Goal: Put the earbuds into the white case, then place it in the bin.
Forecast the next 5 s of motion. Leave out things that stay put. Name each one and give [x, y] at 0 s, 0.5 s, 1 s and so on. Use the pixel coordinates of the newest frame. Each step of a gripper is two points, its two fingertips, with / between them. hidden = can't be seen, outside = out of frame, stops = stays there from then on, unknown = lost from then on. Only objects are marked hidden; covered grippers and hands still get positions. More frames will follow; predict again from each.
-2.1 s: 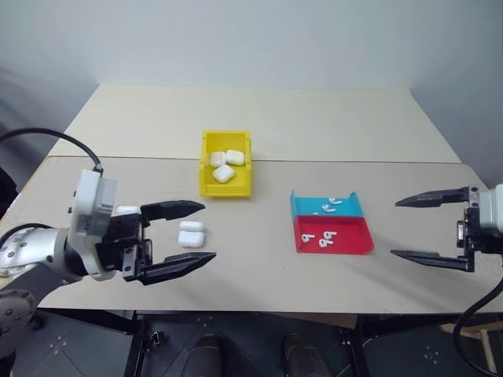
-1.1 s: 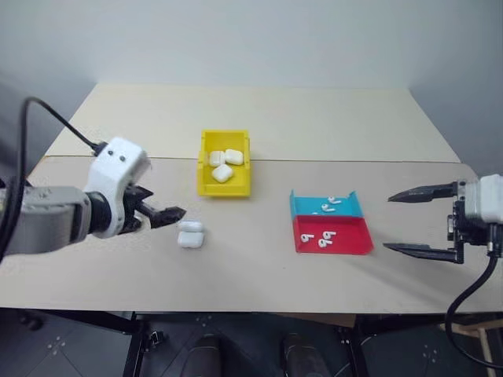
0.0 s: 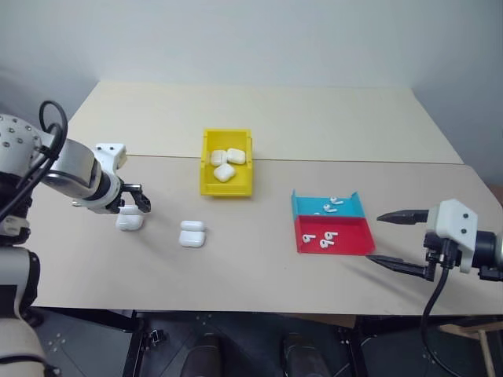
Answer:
white earbud case: [130, 218] [130, 218] [130, 218] [130, 218] [130, 218] [136, 209] [177, 175] [241, 178] [257, 225] [248, 250] [245, 247]
left gripper: [105, 207]/[149, 210] [99, 215]/[141, 219] [105, 218]/[145, 222] [109, 219]/[145, 224] [113, 220]/[145, 225] [124, 211]/[150, 219] [167, 172]/[191, 192] [231, 173]/[259, 195] [249, 211]/[272, 245] [243, 232]/[260, 269] [240, 230]/[259, 266]
right gripper: [376, 218]/[365, 256] [377, 221]/[365, 257] [379, 217]/[365, 252] [379, 217]/[365, 251] [379, 216]/[365, 250] [381, 214]/[366, 248] [380, 207]/[368, 243] [352, 216]/[355, 251] [336, 222]/[338, 243] [327, 231]/[330, 247] [324, 236]/[325, 251]

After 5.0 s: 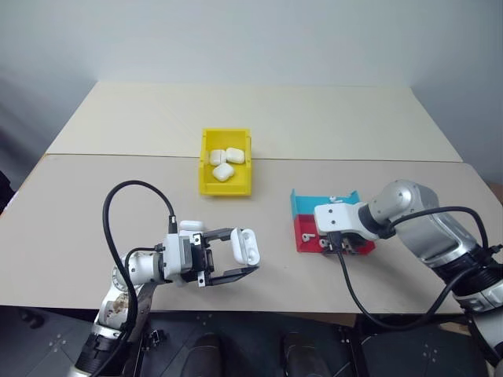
left gripper: [240, 230]/[259, 266] [239, 230]/[258, 266] [239, 229]/[258, 265] [241, 230]/[259, 266] [242, 230]/[260, 267] [244, 232]/[262, 268] [245, 233]/[263, 269] stops
right gripper: [324, 236]/[325, 251] [324, 236]/[325, 249] [323, 236]/[324, 247] [322, 235]/[325, 242] [326, 228]/[328, 237] stops

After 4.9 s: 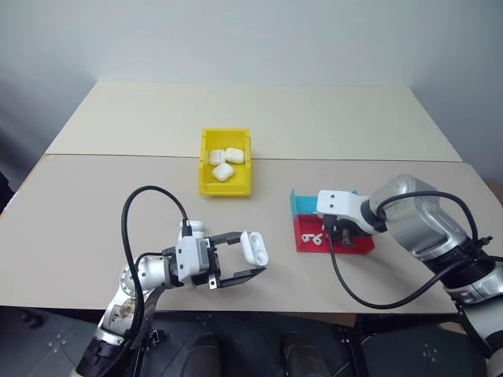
white earbud case: [255, 249] [255, 249] [269, 215] [292, 203] [289, 206] [289, 204] [289, 204] [271, 224] [256, 243] [260, 245] [258, 247]
white earbud: [331, 234] [331, 234] [333, 188] [329, 137] [308, 175] [294, 186] [294, 188] [275, 212] [260, 234] [263, 236] [261, 238]
left gripper: [249, 234]/[266, 268] [249, 234]/[266, 268] [263, 202]/[282, 236] [287, 188]/[300, 230] [284, 190]/[299, 236] [284, 188]/[299, 235] [284, 189]/[299, 235] [268, 208]/[278, 249] [254, 227]/[262, 264] [258, 230]/[267, 266] [256, 232]/[265, 268]
right gripper: [325, 230]/[329, 238] [326, 232]/[329, 237] [334, 183]/[330, 194] [327, 126]/[323, 146] [304, 163]/[302, 185] [291, 175]/[288, 195] [291, 177]/[288, 196] [310, 157]/[305, 180] [324, 156]/[320, 178] [323, 183]/[327, 200] [322, 194]/[325, 207]

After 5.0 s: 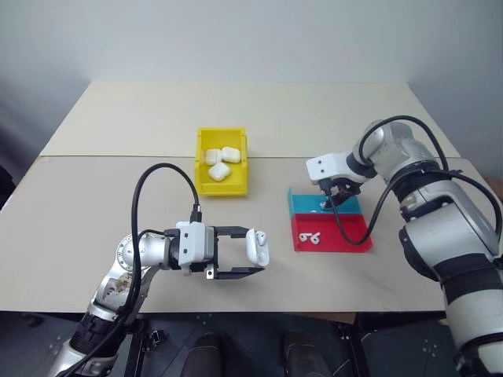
white earbud case: [258, 247] [258, 247] [259, 247] [259, 247] [260, 245] [261, 245] [272, 220] [284, 196] [295, 194] stops
white earbud: [261, 238] [261, 238] [262, 237] [262, 237] [263, 236] [264, 236] [275, 210] [287, 185] [298, 183] stops
white earbud: [325, 207] [323, 206] [323, 206] [323, 206] [323, 206] [323, 206] [341, 156] [359, 105] [337, 160] [307, 189] [304, 200]
left gripper: [256, 232]/[265, 268] [256, 232]/[265, 268] [257, 231]/[266, 267] [257, 231]/[266, 267] [259, 229]/[267, 265] [259, 229]/[268, 265] [269, 206]/[281, 244] [279, 183]/[295, 222] [289, 180]/[305, 222] stops
right gripper: [322, 194]/[325, 207] [321, 196]/[323, 207] [319, 198]/[323, 210] [319, 199]/[322, 210] [319, 202]/[321, 209] [319, 202]/[321, 208] [341, 149]/[338, 159] [363, 96]/[354, 109] [343, 151]/[334, 165] [310, 180]/[303, 193] [307, 191]/[299, 205]

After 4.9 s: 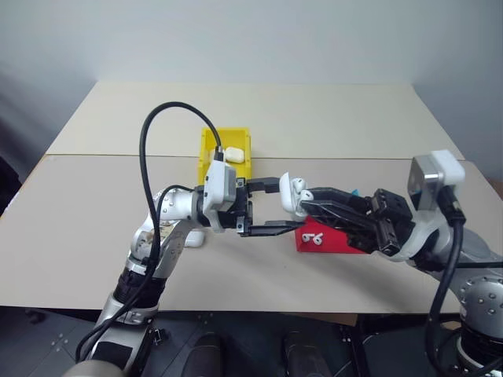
white earbud case: [295, 196] [292, 198] [291, 199] [291, 200] [290, 200] [292, 200] [296, 197] [297, 196] [297, 199] [284, 182] [252, 131]
white earbud: [304, 199] [302, 203] [301, 203] [300, 204] [299, 205] [298, 208] [302, 205] hidden hidden hidden hidden
left gripper: [290, 183]/[305, 224] [288, 185]/[302, 225] [287, 185]/[301, 225] [286, 186]/[300, 225] [286, 186]/[299, 226] [288, 186]/[300, 225] [291, 184]/[304, 221] [292, 183]/[305, 219] [291, 186]/[301, 221] [276, 171]/[289, 200] [241, 128]/[260, 142]
right gripper: [307, 190]/[299, 203] [304, 195]/[297, 209] [304, 195]/[296, 208] [303, 196]/[296, 208] [302, 195]/[295, 210] [298, 191]/[293, 212] [298, 171]/[296, 179] [280, 184]/[280, 188] [278, 201]/[277, 205] [295, 191]/[294, 195] [314, 170]/[314, 174]

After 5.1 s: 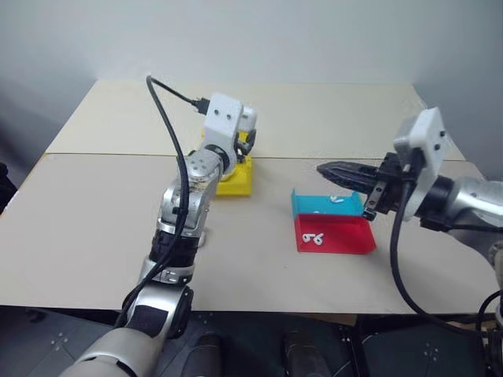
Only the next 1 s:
white earbud case: [245, 121] [233, 163] [233, 179]
left gripper: [233, 119]/[255, 130] [214, 137]/[246, 145] [207, 116]/[242, 127]
right gripper: [317, 166]/[317, 170] [317, 173]/[317, 176] [336, 196]/[336, 199]

